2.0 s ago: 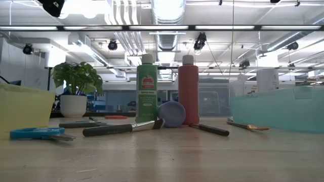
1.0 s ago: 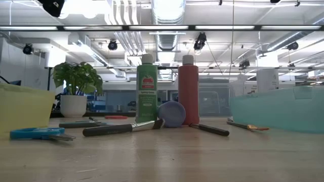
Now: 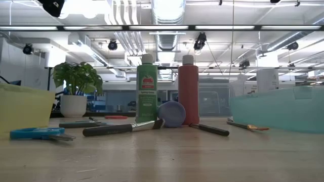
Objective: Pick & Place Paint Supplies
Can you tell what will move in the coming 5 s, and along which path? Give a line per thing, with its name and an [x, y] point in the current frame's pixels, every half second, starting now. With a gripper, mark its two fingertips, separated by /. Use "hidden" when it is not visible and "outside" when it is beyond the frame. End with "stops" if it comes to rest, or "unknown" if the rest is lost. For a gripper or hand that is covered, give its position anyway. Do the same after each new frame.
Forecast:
robot's left gripper: outside outside outside outside outside [69, 5]/[65, 2] [76, 5]/[73, 4] outside outside outside outside

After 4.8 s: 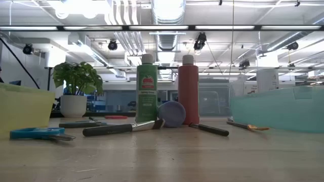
red paint bottle: [188, 91] [188, 91] [188, 91] [188, 91] [188, 91] [188, 91] [189, 88] [190, 85] [192, 53] [202, 43] [209, 60]
robot's right gripper: outside outside [192, 15]/[185, 23] [188, 40]/[182, 45] [191, 56]/[186, 60] [189, 58]/[184, 61] [190, 61]/[185, 64] [187, 62]/[184, 63] [192, 25]/[191, 28] [209, 21]/[211, 23] [215, 54]/[217, 55]

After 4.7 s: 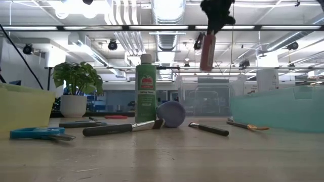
red paint bottle: [208, 50] [210, 66] [213, 82] [215, 98] stops
robot's right gripper: [209, 36]/[212, 37] [212, 62]/[215, 63] [212, 77]/[215, 78] [212, 81]/[215, 82] [213, 82]/[218, 83] [208, 48]/[213, 54] outside/[197, 2] [155, 17]/[156, 28] [143, 44]/[145, 51] [140, 54]/[143, 60] [141, 60]/[142, 64]

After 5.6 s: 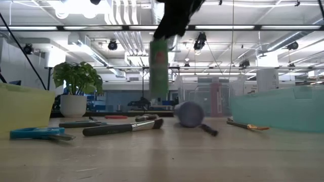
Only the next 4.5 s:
green paint bottle: [158, 66] [192, 37] [193, 64] [193, 78] [194, 88] [195, 93] [197, 96] stops
purple paint bottle: [189, 114] [193, 114] [163, 114] [173, 114] [184, 114] [175, 114] [174, 114] [181, 114] [177, 114] [174, 114]
small black-handled brush: [208, 129] [202, 129] stops
robot's right gripper: [156, 35]/[157, 38] [191, 18]/[194, 21] [189, 49]/[192, 49] [188, 64]/[191, 65] [189, 72]/[192, 73] [191, 76]/[194, 77] [193, 80]/[196, 80] [193, 81]/[196, 82] [186, 64]/[193, 67] [196, 18]/[189, 27]

